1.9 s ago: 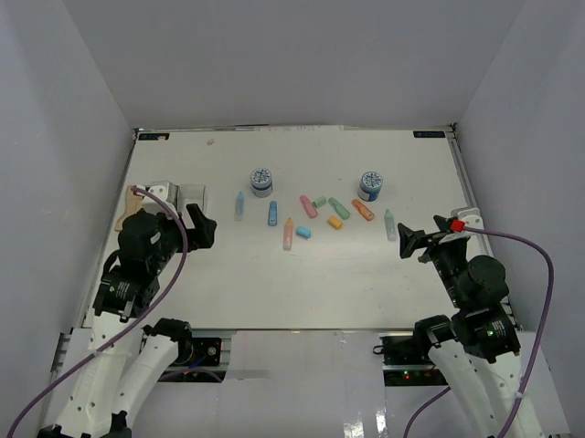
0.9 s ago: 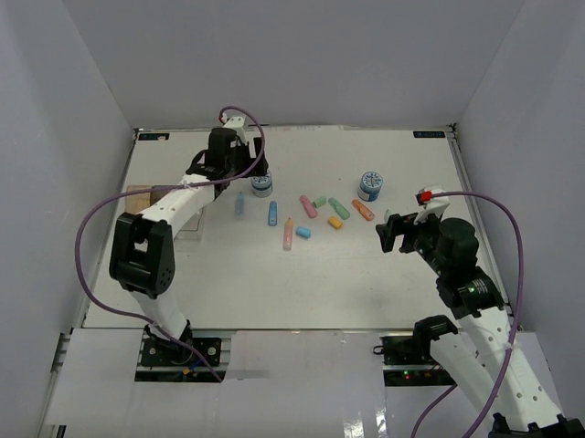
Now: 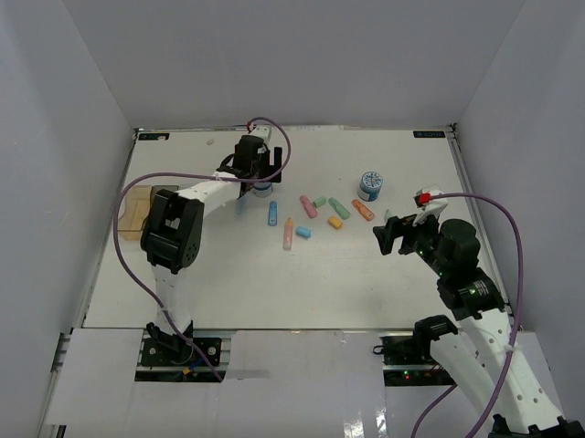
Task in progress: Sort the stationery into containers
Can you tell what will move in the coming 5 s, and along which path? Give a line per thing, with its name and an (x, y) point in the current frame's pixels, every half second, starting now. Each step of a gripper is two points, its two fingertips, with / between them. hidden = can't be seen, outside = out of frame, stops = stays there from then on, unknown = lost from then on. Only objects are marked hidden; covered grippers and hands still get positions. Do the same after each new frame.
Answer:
blue-and-white round jar: (261, 183) (255, 175) (250, 170) hidden (134, 192) (138, 199) stops
robot's left gripper: (252, 169)/(277, 172) (253, 177)/(272, 178) (185, 151)/(208, 145) (122, 190)/(140, 175) (118, 197)/(134, 181) (123, 203)/(138, 188) (121, 201)/(137, 184) (121, 201)/(139, 181) (169, 183)/(195, 171) (210, 213)/(237, 213) (210, 211)/(237, 212)
robot's right gripper: (374, 227)/(402, 218) (375, 227)/(403, 217) (373, 231)/(401, 221) (372, 233)/(399, 221) (372, 234)/(399, 222) (371, 236)/(397, 224) (371, 236)/(397, 225) (372, 234)/(399, 225) (364, 205)/(391, 206) (356, 182)/(382, 179) (355, 178)/(381, 175)

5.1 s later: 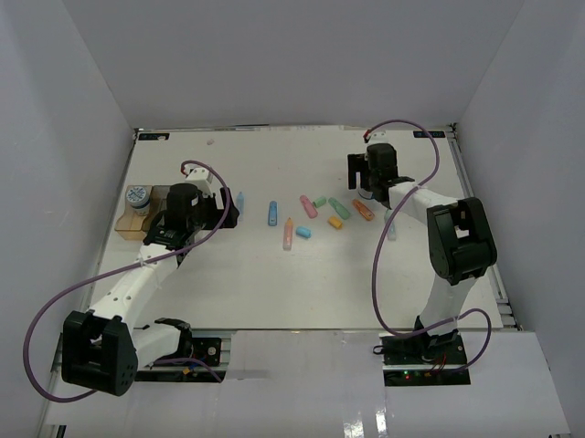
blue-and-white round jar: (370, 186) (370, 186) (370, 186) (356, 192) (287, 225) (274, 245) (271, 255) (271, 255) (271, 255) hidden hidden
robot's left gripper: (210, 211)/(237, 212) (211, 211)/(238, 212) (211, 211)/(238, 211) (211, 211)/(238, 211) (207, 205)/(235, 205) (213, 219)/(240, 219) (234, 233)/(261, 235) (258, 251)/(286, 257) (258, 249)/(286, 254) (253, 247)/(275, 249) (147, 207)/(167, 193)
robot's right gripper: (355, 177)/(381, 175) (360, 174)/(387, 171) (358, 181)/(384, 179) (356, 182)/(375, 178) (276, 224)/(288, 207) (265, 262)/(275, 240) (292, 244)/(311, 220) (344, 243)/(372, 229) (347, 242)/(375, 229) (346, 243)/(374, 228) (339, 250)/(364, 233)

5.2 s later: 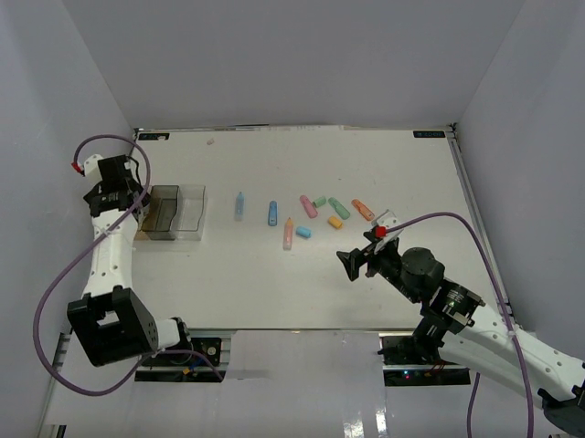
blue-and-white round jar: hidden (123, 207) (126, 209) (130, 213) (133, 217) stops
orange correction tape: (363, 210) (363, 210) (363, 210) (363, 210) (363, 210) (363, 210) (363, 210) (363, 210) (363, 210) (360, 209) (349, 199)
robot's left gripper: (117, 215)/(136, 199) (102, 209)/(117, 192) (110, 213)/(125, 196) (114, 218)/(129, 201) (118, 223)/(135, 203) (145, 198)/(169, 180) (237, 205)/(265, 202) (244, 219)/(270, 221) (242, 216)/(268, 217) (245, 216)/(270, 217) (265, 216)/(288, 213)
robot's right gripper: (337, 252)/(362, 234) (336, 254)/(360, 235) (336, 254)/(360, 235) (336, 253)/(361, 235) (337, 253)/(361, 235) (341, 256)/(368, 242) (355, 240)/(385, 235) (357, 223)/(381, 219) (355, 220)/(375, 214) (358, 218)/(371, 212) (359, 213)/(366, 211)

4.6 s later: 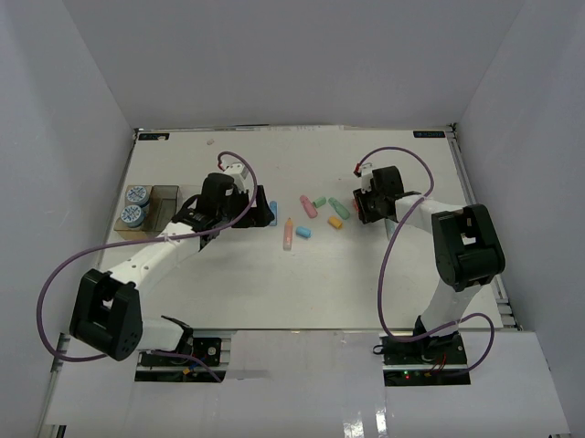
orange correction tape: (359, 209) (346, 195) (328, 205) (318, 210) (265, 202) (184, 195) (171, 206) (162, 214) hidden hidden (162, 214)
robot's left gripper: (248, 216)/(273, 216) (276, 214)/(299, 211) (303, 200)/(323, 196) (319, 200)/(322, 200) (285, 196)/(288, 196) (169, 184)/(173, 183) (154, 205)/(165, 204) (154, 197)/(182, 188) (187, 192)/(212, 183) (213, 199)/(237, 193) (259, 202)/(281, 197)
robot's right gripper: (361, 216)/(369, 213) (347, 207)/(354, 204) (321, 216)/(328, 212) (317, 217)/(324, 213) (316, 221)/(339, 209) (327, 237)/(350, 224) (328, 242)/(351, 227) (333, 228)/(359, 217) (335, 207)/(353, 199) (337, 213)/(347, 207) (347, 216)/(354, 212)

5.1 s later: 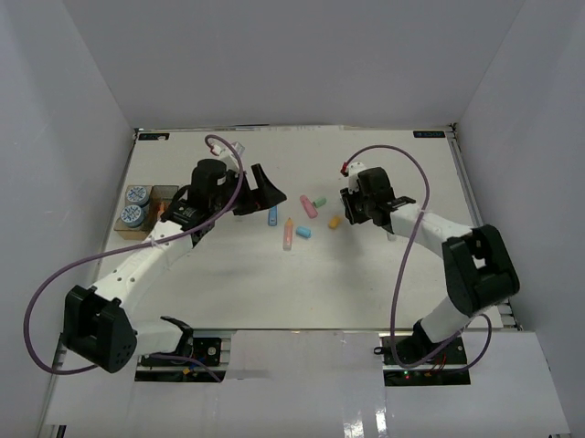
green correction tape: hidden (322, 208) (320, 208) (260, 200) (187, 206) (168, 217) hidden (168, 218) hidden hidden (168, 218)
blue correction tape: (272, 214) (272, 214) (272, 214) (272, 214) (272, 214) (272, 214) (272, 214) (272, 214) (270, 213) (265, 212) (192, 200)
robot's left gripper: (263, 202)/(285, 197) (304, 200)/(327, 196) (318, 199)/(322, 198) (283, 194)/(286, 194) (167, 192)/(171, 191) (153, 206)/(168, 204) (209, 188)/(236, 184) (263, 208)/(287, 205) (268, 214)/(280, 212) (265, 214)/(272, 213) (181, 190)/(189, 188)
robot's right gripper: (346, 214)/(353, 211) (321, 213)/(327, 209) (314, 213)/(321, 209) (308, 219)/(332, 206) (321, 239)/(344, 225) (325, 245)/(348, 230) (333, 244)/(357, 230) (341, 246)/(366, 233) (344, 248)/(370, 236) stops

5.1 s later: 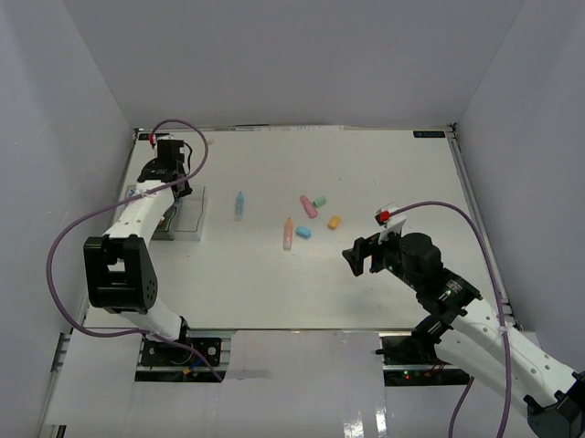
blue correction tape: (177, 197) (167, 211) (167, 211) (167, 211) (167, 211) (167, 211) (167, 211) hidden (167, 211) hidden (167, 211)
robot's left gripper: (170, 194)/(180, 191) (146, 207)/(166, 202) (236, 197)/(262, 189) (290, 211)/(315, 204) (296, 211)/(316, 207) (301, 211)/(312, 209) (296, 208)/(304, 208) (213, 179)/(222, 178) (146, 199)/(154, 197) (152, 216)/(165, 213) (154, 210)/(181, 200)
robot's right gripper: (343, 251)/(368, 238) (343, 255)/(367, 242) (343, 256)/(367, 243) (344, 254)/(368, 241) (345, 256)/(369, 243) (345, 256)/(370, 244) (346, 257)/(371, 244) (347, 256)/(371, 244) (346, 258)/(370, 244) (346, 257)/(370, 244) (356, 250)/(384, 244)

